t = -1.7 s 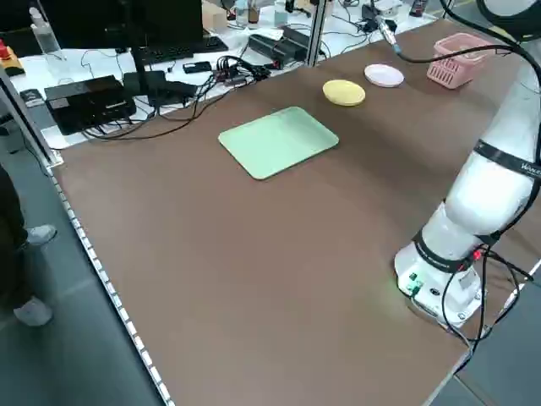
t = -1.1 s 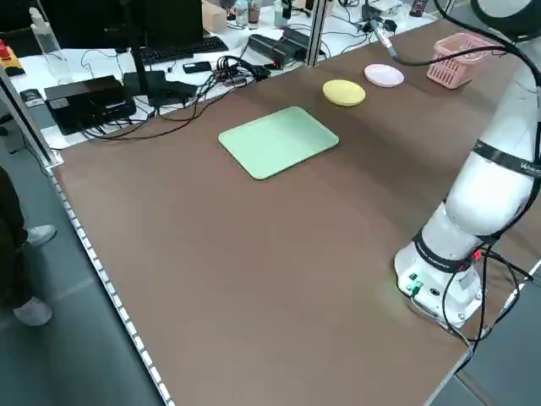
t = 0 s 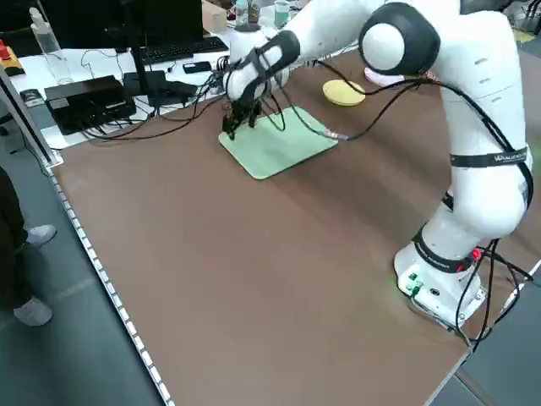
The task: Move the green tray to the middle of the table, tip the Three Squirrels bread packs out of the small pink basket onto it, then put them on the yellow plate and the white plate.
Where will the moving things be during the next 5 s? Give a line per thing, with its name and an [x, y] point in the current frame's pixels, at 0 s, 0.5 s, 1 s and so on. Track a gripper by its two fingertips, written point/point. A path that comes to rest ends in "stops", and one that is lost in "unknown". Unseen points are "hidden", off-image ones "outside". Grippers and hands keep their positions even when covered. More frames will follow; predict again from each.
green tray: [278, 142] [278, 142] [278, 142] [279, 143] [285, 145] [290, 148] [317, 149] [345, 150] [374, 144] [402, 130] [416, 124]
robot's left gripper: [252, 127]/[234, 138] [245, 145]/[228, 155] [240, 153]/[230, 159] [237, 156]/[235, 158] [239, 157]/[237, 158] [259, 168]/[257, 169] [282, 172]/[281, 173] [298, 169]/[296, 170] [333, 149]/[332, 149] [375, 137]/[374, 138] [390, 132]/[387, 134]

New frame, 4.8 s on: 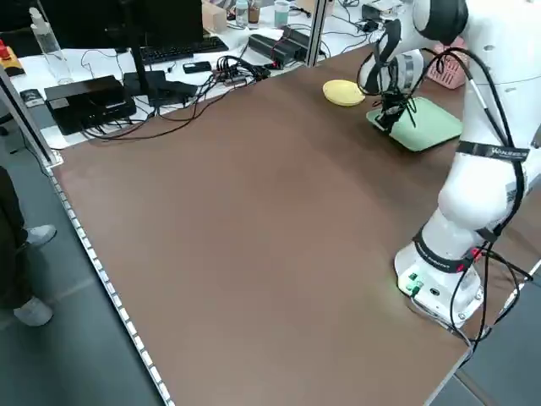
small pink basket: [459, 60] [459, 60] [459, 60] [459, 60] [459, 60] [459, 58] [461, 52] [462, 46] [460, 43] [453, 43] [445, 48]
robot's left gripper: [388, 133]/[387, 133] [384, 122]/[374, 129] [337, 92]/[320, 99] [314, 58]/[293, 63] [308, 34]/[287, 40] [305, 24]/[282, 31] [309, 20]/[284, 28] stops
robot's right gripper: outside [488, 5]/[479, 8] [473, 33]/[465, 37] [460, 49]/[452, 53] [454, 60]/[447, 64] [452, 64]/[448, 67] [451, 66]/[450, 66] [454, 52]/[454, 52] [466, 34]/[466, 35] [463, 30]/[463, 29] [453, 30]/[453, 29]

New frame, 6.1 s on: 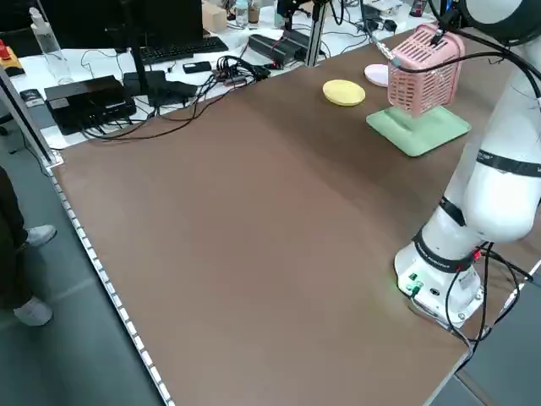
small pink basket: [426, 70] [421, 76] [416, 81] [414, 87] [412, 92] [412, 94] [413, 95] [413, 96] [417, 96] [421, 95] [425, 95]
robot's right gripper: [434, 47]/[434, 45] [432, 59]/[432, 57] [430, 59]/[430, 58] [430, 65]/[431, 63] [430, 70]/[431, 68] [432, 76]/[433, 74] [434, 75]/[435, 73] [434, 72]/[435, 70] [439, 70]/[440, 69] [446, 70]/[447, 68] [453, 70]/[454, 69]

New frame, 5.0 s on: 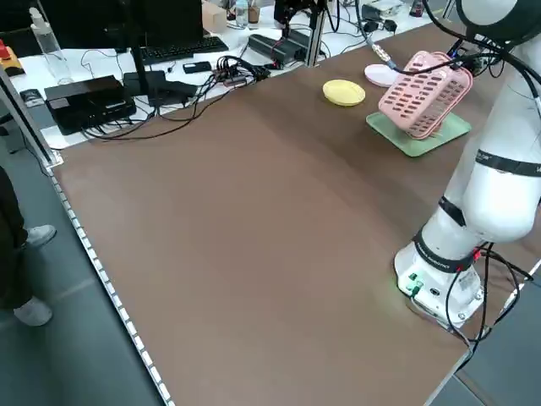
small pink basket: [425, 95] [428, 94] [431, 93] [434, 92] [435, 90] [436, 88] [437, 87] [434, 85] [432, 82] [429, 80] [426, 78]
robot's right gripper: [453, 70]/[454, 69] [459, 71]/[460, 69] [464, 73]/[465, 71] [463, 72]/[465, 70] [462, 69]/[464, 68] [465, 68]/[467, 66] [468, 68]/[470, 67] [466, 67]/[467, 65] [464, 60]/[466, 59] [465, 60]/[467, 58] [459, 59]/[461, 57]

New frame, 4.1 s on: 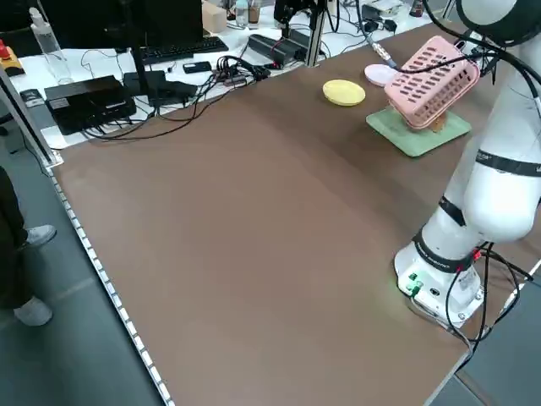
small pink basket: [432, 82] [429, 80] [425, 78] [422, 76] [417, 62] [413, 48] [426, 44] [443, 44] [461, 43] [467, 45] [473, 47]
robot's left gripper: [312, 28]/[287, 35] [313, 28]/[287, 35] [312, 28]/[287, 35] [310, 29]/[284, 35] [313, 29]/[287, 34] [307, 37]/[282, 44] [311, 60]/[287, 67] [331, 93]/[308, 100] [391, 91]/[372, 99] [419, 92]/[402, 102] [421, 91]/[404, 102]
robot's right gripper: [466, 58]/[467, 57] [463, 60]/[464, 59] [459, 58]/[460, 57] [458, 54]/[459, 52] [455, 49]/[457, 47] [452, 20]/[454, 18] [451, 4]/[452, 2] [455, 11]/[456, 10] [472, 21]/[472, 20] [483, 26]/[483, 26] [482, 36]/[482, 36]

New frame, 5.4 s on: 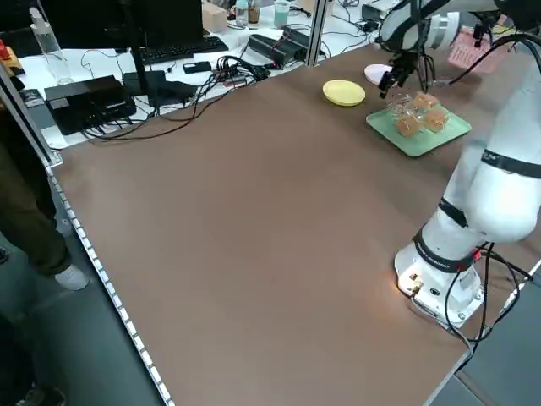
small pink basket: [478, 49] [478, 56] [477, 59] stops
wrapped bread pack: [407, 123] [407, 123] [407, 123] [407, 123] [407, 123] [407, 124] [407, 125] [409, 124] [410, 123] [411, 125] [413, 133]
robot's left gripper: [399, 86]/[382, 97] [384, 79]/[368, 91] [367, 85]/[352, 98] [385, 97]/[371, 108] [407, 105]/[396, 117] [412, 114]/[403, 125] [419, 116]/[410, 127] [412, 119]/[402, 130] [408, 118]/[399, 129] [405, 122]/[398, 130] [407, 132]/[400, 138]
robot's right gripper: [478, 47]/[478, 47] [475, 56]/[475, 56] [478, 56]/[472, 58] [482, 30]/[472, 31] outside outside stops

